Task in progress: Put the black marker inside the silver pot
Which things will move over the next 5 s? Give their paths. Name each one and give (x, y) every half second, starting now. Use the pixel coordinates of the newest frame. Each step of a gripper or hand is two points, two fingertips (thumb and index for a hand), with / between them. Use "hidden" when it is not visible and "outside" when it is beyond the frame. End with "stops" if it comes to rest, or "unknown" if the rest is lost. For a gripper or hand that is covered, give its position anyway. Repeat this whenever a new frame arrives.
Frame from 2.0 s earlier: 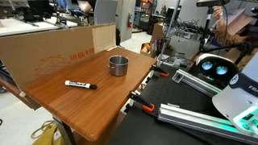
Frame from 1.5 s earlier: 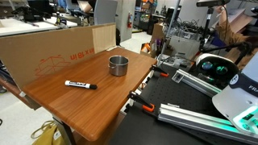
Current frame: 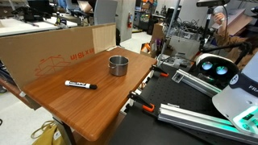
white marker with black cap: (81, 85) (81, 85) (81, 85) (81, 85) (81, 85) (81, 85) (82, 84) (85, 80) (82, 79) (77, 78) (72, 74)
human hand: (221, 14)/(224, 17) (221, 26)/(224, 29) (218, 37)/(216, 40) (221, 41)/(218, 45) (225, 45)/(222, 49) outside outside outside outside outside (227, 47)/(224, 51)
gripper: outside (105, 4)/outside (99, 30)/(74, 31) (97, 49)/(76, 57) (98, 60)/(82, 73) (92, 67)/(78, 82) (90, 74)/(80, 89) (87, 77)/(82, 85) (85, 79)/(84, 80) (80, 80)/(80, 80) (73, 75)/(73, 75)

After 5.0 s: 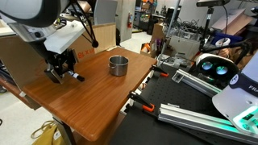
white marker with black cap: (72, 74) (68, 60) (85, 46) (92, 49) (98, 52) (105, 54) (108, 52) (114, 53) (120, 54) (120, 57) (118, 59)
human hand: (227, 47)/(224, 51) (226, 36)/(224, 39) (231, 35)/(235, 39) (236, 34)/(240, 37) (240, 32)/(244, 36) (244, 31)/(248, 34) (243, 31)/(248, 34) (243, 34)/(247, 37) (242, 36)/(246, 39) stops
gripper: (73, 75)/(73, 75) (67, 60)/(67, 60) (82, 46)/(82, 46) (92, 51)/(92, 51) (95, 48)/(95, 48) (101, 51)/(101, 51) (105, 48)/(105, 48) (111, 47)/(111, 47) (117, 50)/(117, 50) (119, 54)/(118, 55) (123, 52)/(115, 57)

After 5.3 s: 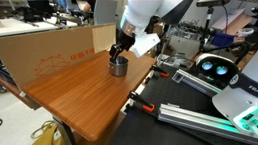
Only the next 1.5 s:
human hand: (240, 37)/(245, 39) (238, 27)/(243, 30) (236, 19)/(241, 22) (234, 11)/(239, 14)
gripper: (125, 50)/(114, 58) (124, 48)/(112, 55) (127, 45)/(114, 52) (125, 38)/(108, 43)

